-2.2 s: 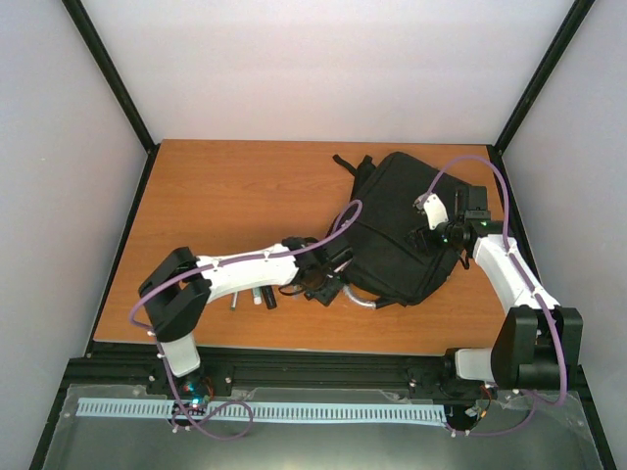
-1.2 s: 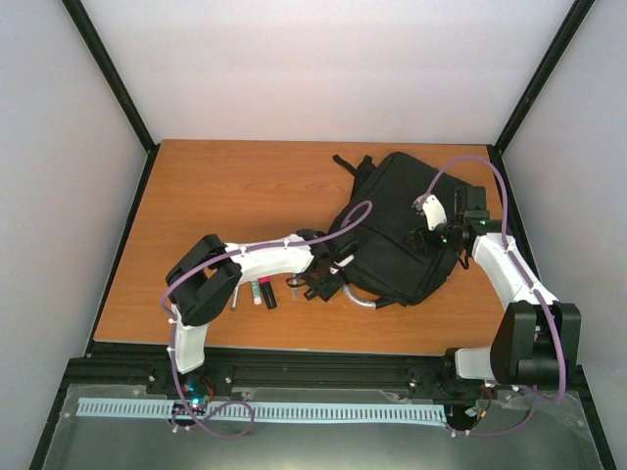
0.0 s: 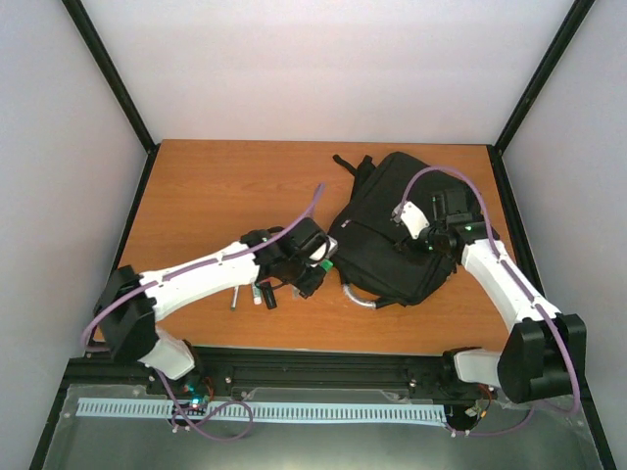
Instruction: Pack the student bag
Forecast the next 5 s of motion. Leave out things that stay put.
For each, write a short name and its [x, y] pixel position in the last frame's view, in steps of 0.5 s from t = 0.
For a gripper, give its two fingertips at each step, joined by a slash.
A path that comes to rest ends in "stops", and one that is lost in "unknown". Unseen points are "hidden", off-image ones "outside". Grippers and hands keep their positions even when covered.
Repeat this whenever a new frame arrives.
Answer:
black highlighter with green cap: [315, 279] [332, 274] [352, 266] [377, 254] [374, 258] [378, 256] [388, 245] hidden hidden hidden hidden
robot's left gripper: [312, 277]/[320, 282] [331, 272]/[338, 276] [349, 266]/[357, 269] [374, 256]/[382, 258] [368, 259]/[376, 260] [372, 259]/[380, 260] [386, 239]/[394, 238] [401, 233]/[408, 229] [390, 238]/[403, 230] [349, 242]/[371, 241] [309, 271]/[333, 267]
robot's right gripper: [395, 248]/[407, 236] [397, 246]/[408, 234] [405, 233]/[406, 231] [398, 230]/[402, 226] [393, 242]/[402, 232] [399, 230]/[400, 230] [395, 230]/[396, 229] [397, 221]/[397, 221] [395, 218]/[396, 217] [394, 227]/[395, 226] [389, 235]/[390, 235]

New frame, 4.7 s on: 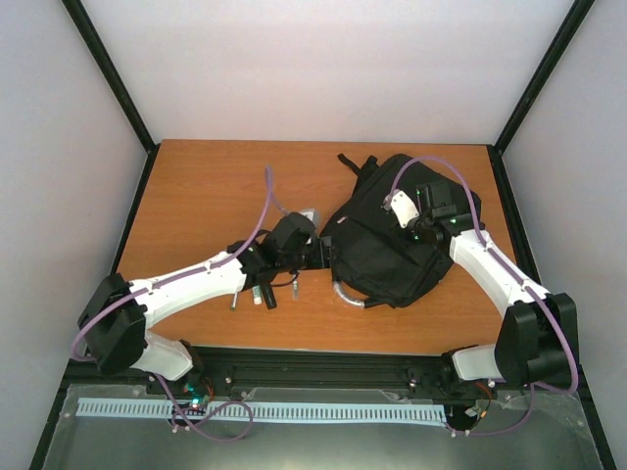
robot's left gripper: [317, 252]/[341, 250] [317, 272]/[339, 268] [340, 262]/[353, 259] [348, 237]/[349, 236] [343, 256]/[343, 256] [308, 255]/[333, 257] [279, 271]/[297, 275] [290, 267]/[304, 272] [292, 266]/[303, 268] [295, 269]/[301, 270] [291, 265]/[294, 265]
robot's right gripper: [392, 231]/[393, 230] [389, 238]/[395, 233] [394, 237]/[399, 233] [400, 217]/[401, 217] [402, 217]/[403, 216] [398, 224]/[399, 223] stops

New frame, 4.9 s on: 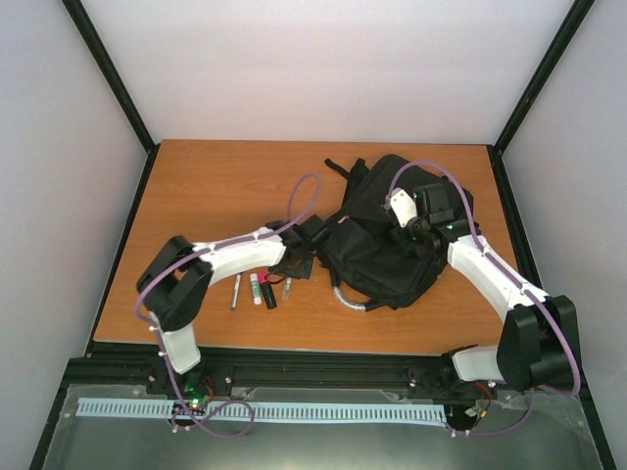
silver-grey pen: [289, 279] [337, 258] [379, 254] [391, 247] [397, 240] [398, 238] [398, 238] hidden hidden hidden hidden
robot's left gripper: [290, 268]/[293, 269] [338, 249]/[341, 249] [383, 247]/[385, 247] [385, 241]/[396, 241] [370, 257]/[387, 260] [359, 250]/[375, 257] [367, 253]/[374, 256] [373, 244]/[376, 246] [390, 235]/[393, 235] [394, 240]/[406, 240] [370, 239]/[402, 241]

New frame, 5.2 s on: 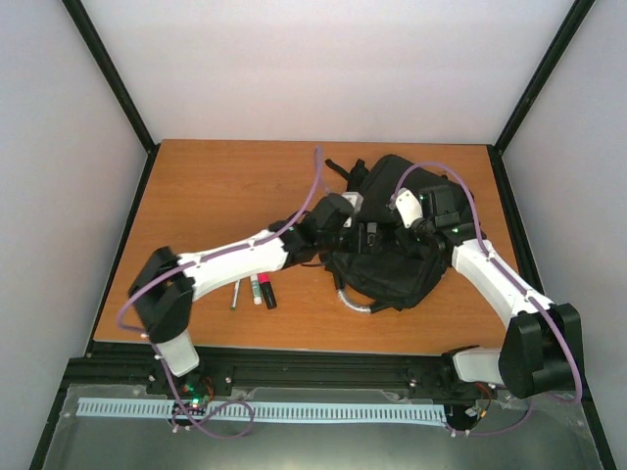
black highlighter with pink cap: [267, 291] [267, 291] [267, 291] [267, 291] [267, 291] [268, 291] [269, 291] [268, 291] [282, 284] [307, 272] [332, 259]
robot's left gripper: [349, 233]/[383, 236] [267, 234]/[304, 235] [230, 257]/[267, 257] [258, 281]/[280, 279] [263, 286]/[289, 285] [257, 289]/[285, 288] [256, 292]/[276, 292] [259, 294]/[274, 295] [264, 294]/[274, 295] [272, 288]/[282, 288] [328, 265]/[336, 266]

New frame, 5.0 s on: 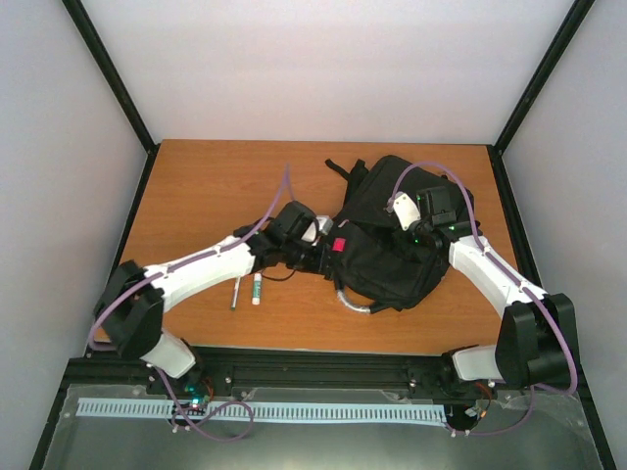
black highlighter with pink cap: [334, 258] [369, 249] [382, 244] [384, 242] [383, 243] hidden hidden hidden hidden hidden hidden
robot's left gripper: [331, 265]/[339, 266] [369, 254]/[376, 255] [378, 247]/[386, 248] [377, 243]/[389, 245] [360, 257]/[376, 260] [371, 259]/[372, 259] [392, 240]/[392, 240] [380, 242]/[382, 243] [317, 250]/[328, 253] [246, 266]/[279, 270] [244, 280]/[269, 281]

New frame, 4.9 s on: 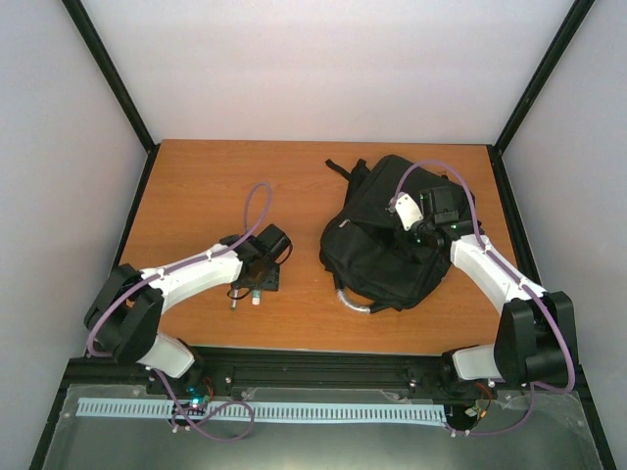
white and green glue stick: [257, 289] [257, 289] [282, 275] [318, 263] [359, 251] [382, 242] [385, 243] [387, 241] [391, 237] stops
robot's left gripper: [244, 280]/[270, 281] [250, 290]/[264, 290] [260, 287]/[267, 287] [322, 266]/[328, 267] [359, 256]/[365, 257] [382, 240]/[388, 241] [365, 240]/[382, 243] [374, 268]/[374, 268] [384, 250]/[384, 250] [386, 242]/[387, 242] [382, 234]/[382, 234]

